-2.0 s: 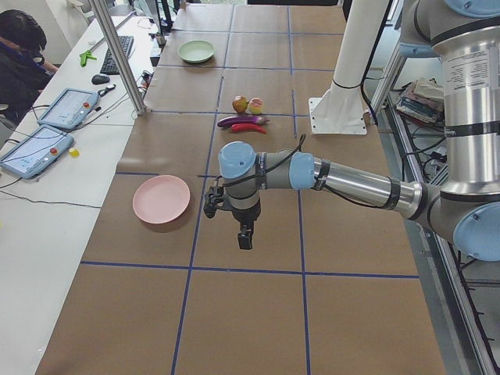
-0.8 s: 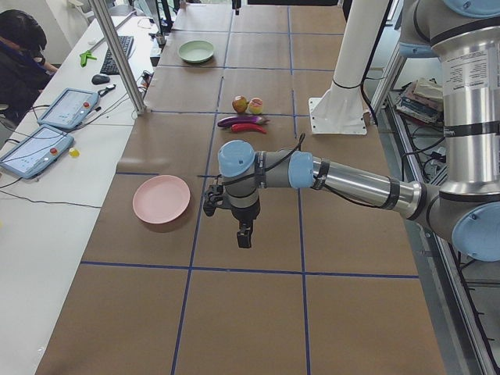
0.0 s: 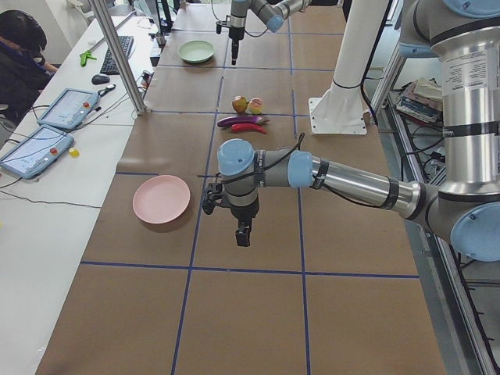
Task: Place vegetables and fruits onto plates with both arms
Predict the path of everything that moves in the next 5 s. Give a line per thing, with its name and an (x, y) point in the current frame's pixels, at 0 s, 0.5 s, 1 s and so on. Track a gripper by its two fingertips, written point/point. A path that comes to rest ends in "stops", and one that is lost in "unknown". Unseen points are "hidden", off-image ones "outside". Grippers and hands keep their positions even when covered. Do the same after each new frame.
red-yellow pomegranate: (240, 104) (240, 104) (239, 103) (237, 102) (234, 100) (219, 82) (214, 70) (209, 58) (204, 50) stops
robot's left gripper: (246, 244)/(251, 218) (246, 244)/(251, 218) (246, 244)/(251, 218) (246, 244)/(251, 218) (246, 244)/(251, 218) (246, 241)/(252, 216) (247, 237)/(252, 212) (247, 237)/(252, 211) (246, 237)/(251, 211) (242, 233)/(248, 207) (241, 232)/(247, 207)
robot's right gripper: (233, 69)/(233, 61) (231, 95)/(232, 86) (233, 106)/(233, 96) (237, 112)/(237, 101) (228, 104)/(228, 95) (206, 71)/(205, 63) (202, 51)/(200, 44) (206, 52)/(204, 45) (203, 53)/(201, 46) (212, 63)/(212, 55) (240, 90)/(241, 80)

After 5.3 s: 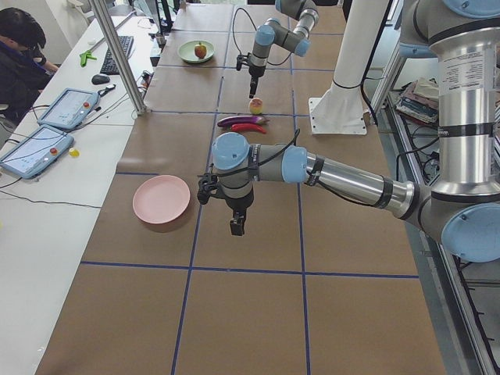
yellow-pink peach: (255, 105) (255, 105) (255, 105) (252, 103) (239, 89) (221, 68) (202, 46) (198, 41) (202, 45) stops
robot's left gripper: (241, 232)/(247, 207) (241, 232)/(247, 207) (241, 233)/(247, 207) (241, 234)/(247, 208) (241, 234)/(247, 209) (241, 234)/(247, 209) (242, 234)/(247, 209) (242, 234)/(247, 209) (239, 230)/(245, 205) (217, 208)/(226, 184) (213, 180)/(221, 158)
robot's right gripper: (253, 101)/(254, 90) (254, 108)/(255, 96) (253, 110)/(255, 98) (253, 110)/(254, 100) (231, 90)/(232, 80) (204, 53)/(203, 44) (191, 38)/(189, 31) (198, 42)/(196, 35) (198, 43)/(197, 35) (198, 29)/(198, 22) (213, 15)/(212, 10)

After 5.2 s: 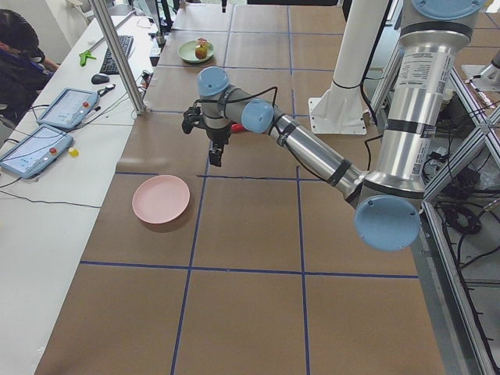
purple eggplant: hidden (242, 121) (242, 121) (242, 121) (242, 121) (240, 119) (232, 115) (212, 129) (183, 158) (155, 187) (156, 191)
robot's left gripper: (218, 166)/(225, 146) (234, 137)/(237, 120) (241, 121)/(240, 107) (243, 121)/(241, 109) (248, 123)/(247, 113) (250, 123)/(249, 114) (246, 118)/(246, 114) (218, 119)/(218, 115) (178, 155)/(179, 151) (165, 192)/(167, 186) (160, 197)/(168, 180)
robot's right gripper: (224, 13)/(223, 8) (246, 10)/(245, 4) (251, 3)/outside stops

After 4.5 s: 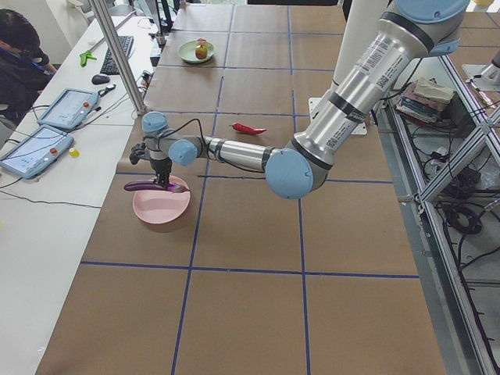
red chili pepper: (248, 129) (248, 129) (248, 129) (248, 129) (248, 129) (235, 134) (209, 145) (184, 156) (168, 178) (169, 184) (172, 186)
robot's left gripper: (165, 191)/(167, 186) (160, 197)/(167, 181) (181, 157)/(185, 140) (227, 135)/(229, 122) (244, 133)/(246, 121) (245, 132)/(246, 125) (226, 129)/(227, 125) (182, 159)/(184, 154) (164, 184)/(166, 179) (158, 186)/(165, 171) (151, 193)/(162, 174)

